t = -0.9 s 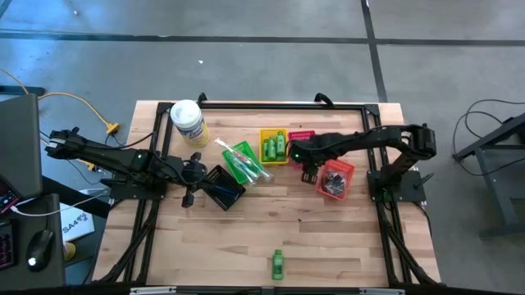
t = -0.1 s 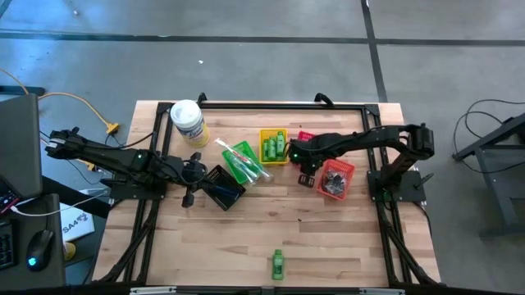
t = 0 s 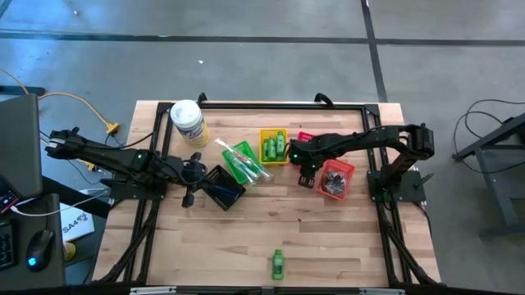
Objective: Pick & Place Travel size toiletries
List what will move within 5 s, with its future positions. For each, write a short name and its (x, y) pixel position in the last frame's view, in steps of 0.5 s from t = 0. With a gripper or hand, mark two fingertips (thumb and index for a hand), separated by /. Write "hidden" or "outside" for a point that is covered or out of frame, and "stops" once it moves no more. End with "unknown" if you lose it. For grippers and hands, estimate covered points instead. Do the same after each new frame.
robot's left gripper: (215, 185)/(215, 186) (215, 185)/(215, 186) (219, 185)/(218, 186) (217, 187)/(217, 188) (218, 189)/(217, 190) (236, 206)/(235, 207) (266, 243)/(256, 250) (281, 260)/(267, 264) (284, 267)/(270, 270) (286, 261)/(272, 264) (281, 264)/(271, 266)
robot's right gripper: (303, 172)/(304, 169) (300, 182)/(303, 171) (296, 181)/(298, 170) (294, 174)/(297, 162) (301, 175)/(301, 173) (324, 186)/(324, 186) (329, 186)/(329, 186) (330, 191)/(330, 191) stops

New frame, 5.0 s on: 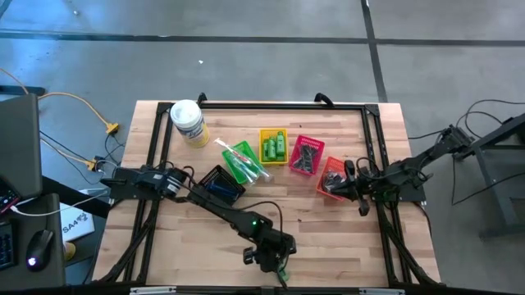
small green bottle: (279, 267) (277, 267) (276, 236) (281, 178) (280, 151) (277, 144) (275, 142) stops
human hand: outside outside outside outside outside (244, 270)/(256, 267) (236, 272)/(249, 267) (230, 273)/(243, 268) outside (29, 237)/(48, 238) (37, 237)/(56, 238)
robot's left gripper: (281, 264)/(271, 266) (279, 262)/(270, 264) (277, 231)/(268, 235) (285, 164)/(277, 169) (284, 145)/(277, 149) (274, 140)/(268, 144) (274, 135)/(265, 142) (276, 128)/(266, 138) (238, 137)/(238, 138) (220, 157)/(220, 157) (216, 169)/(216, 169)
robot's right gripper: (329, 192)/(329, 192) (328, 193)/(328, 193) (329, 194)/(329, 194) (329, 194)/(329, 194) (329, 194)/(329, 194) (329, 193)/(329, 193) (328, 192)/(328, 192) (328, 192)/(328, 192) (328, 180)/(328, 180) (336, 170)/(336, 170) (335, 168)/(335, 168)

